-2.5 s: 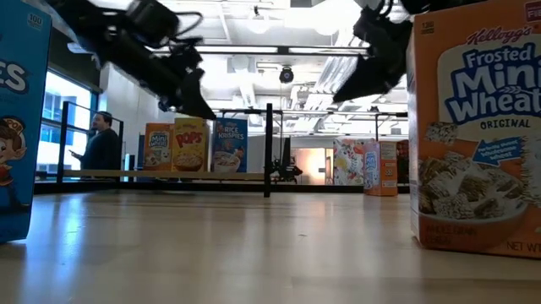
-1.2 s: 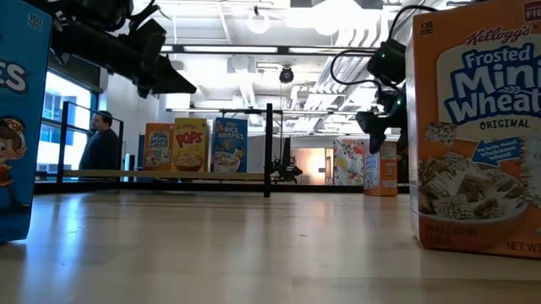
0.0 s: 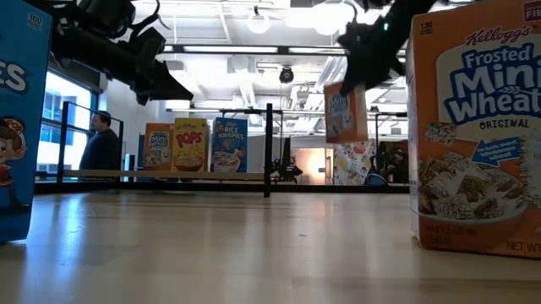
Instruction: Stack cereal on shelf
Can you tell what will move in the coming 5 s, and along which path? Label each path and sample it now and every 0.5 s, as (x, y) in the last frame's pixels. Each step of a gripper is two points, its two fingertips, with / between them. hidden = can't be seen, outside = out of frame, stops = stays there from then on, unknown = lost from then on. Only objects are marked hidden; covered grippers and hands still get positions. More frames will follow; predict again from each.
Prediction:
orange Mini-Wheats cereal box: (346, 112) (298, 99) (223, 109) (202, 134) (204, 148) (205, 160) stops
robot's left gripper: (193, 98)/(193, 97) (191, 86)/(191, 86) (188, 90)/(188, 90) (186, 94)/(186, 94) (186, 94)/(186, 94) (190, 84)/(190, 84) (205, 82)/(205, 82) (212, 85)/(210, 78) (220, 109)/(211, 99) (215, 133)/(205, 132) (207, 139)/(198, 139)
robot's right gripper: (342, 108)/(351, 110) (299, 88)/(307, 94) (220, 101)/(229, 106) (202, 126)/(211, 129) (203, 139)/(213, 140) (205, 122)/(218, 122) (251, 98)/(254, 102) (290, 104)/(291, 105) (296, 117)/(296, 117) stops

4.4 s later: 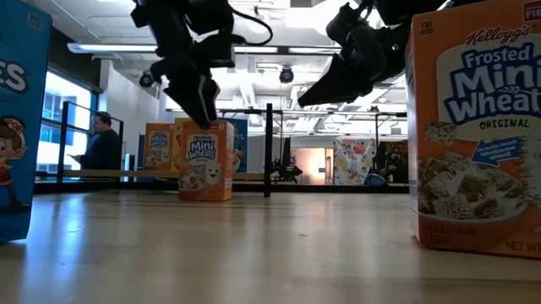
orange Mini-Wheats cereal box: (205, 160) (206, 160) (197, 151) (169, 122) (155, 121) (145, 124) (135, 137) (145, 132) (147, 131) (147, 136) (145, 141)
robot's left gripper: (216, 131)/(206, 129) (209, 139)/(199, 138) (198, 130)/(190, 129) (167, 101)/(162, 99) (155, 104)/(151, 103) (152, 106)/(148, 105) (137, 121)/(133, 123) (147, 112)/(145, 115) (145, 113)/(144, 116) (147, 122)/(145, 125) (146, 118)/(142, 124)

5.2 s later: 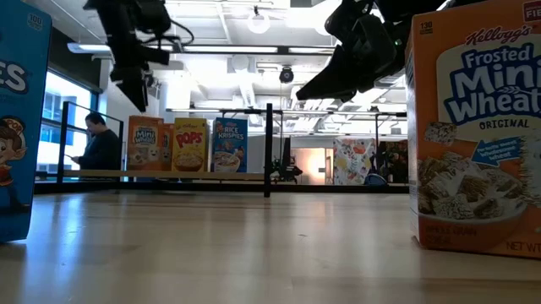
robot's left gripper: (147, 106)/(144, 112) (113, 135)/(112, 138) (128, 130)/(128, 130) (138, 129)/(138, 129) (155, 131)/(155, 131) (143, 92)/(143, 91) (60, 73)/(46, 54) (12, 86)/outside outside outside outside

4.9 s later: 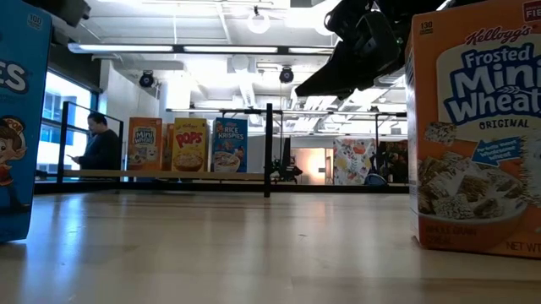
yellow Corn Pops cereal box: hidden hidden hidden (68, 123) (132, 122) (183, 123) (183, 131) (182, 140) stops
robot's left gripper: outside outside outside (112, 95)/(99, 94) (176, 99)/(172, 99) (182, 102)/(180, 103) (182, 120)/(178, 122) (187, 96)/(182, 100) (185, 105)/(187, 103) (185, 132)/(185, 132) (185, 132)/(185, 132)

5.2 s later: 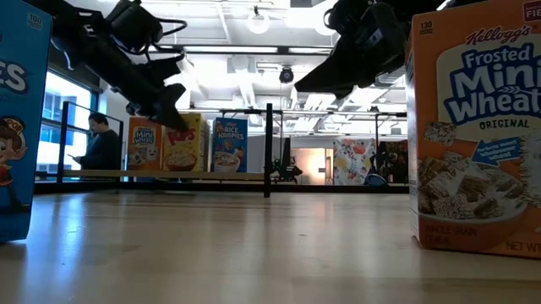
orange Mini-Wheats cereal box: (499, 130) (499, 130) (499, 130) (499, 130) (499, 130) (462, 114) (391, 101) (218, 108) (191, 123) (168, 138) (169, 147)
robot's left gripper: (187, 130)/(187, 130) (208, 102)/(208, 102) (203, 105)/(202, 103) (201, 105)/(200, 101) (201, 106)/(200, 98) (204, 98)/(204, 92) (186, 67)/(184, 63) (144, 75)/(142, 73) (144, 81)/(136, 70) (143, 92)/(134, 79) (141, 96)/(132, 83)
robot's right gripper: (294, 102)/(294, 103) (317, 111)/(316, 116) outside/(406, 38) outside/(479, 67) outside/(493, 106) (533, 99)/(498, 122) (397, 75)/(391, 99) (231, 93)/(237, 103) (205, 98)/(210, 105) (184, 135)/(189, 138) (172, 150)/(185, 150)

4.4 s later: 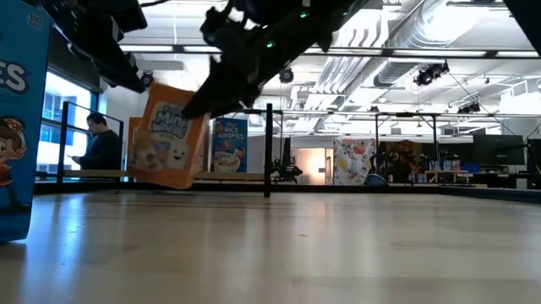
orange Mini-Wheats cereal box: (168, 136) (169, 146) (169, 155) (169, 157) (169, 157) (168, 157) (167, 156) (154, 149) (133, 130) (128, 130) (135, 130)
robot's left gripper: (143, 90)/(134, 77) (141, 96)/(132, 83) (151, 82)/(143, 71) (163, 100)/(156, 92) (180, 117)/(168, 106) (184, 123)/(172, 118) (177, 124)/(163, 117) (174, 134)/(160, 131) (137, 104)/(127, 102) (131, 114)/(125, 114) (140, 111)/(137, 114)
robot's right gripper: (186, 131)/(191, 134) (175, 154)/(185, 154) (217, 129)/(221, 129) (241, 157)/(241, 157) (270, 147)/(270, 147) stops

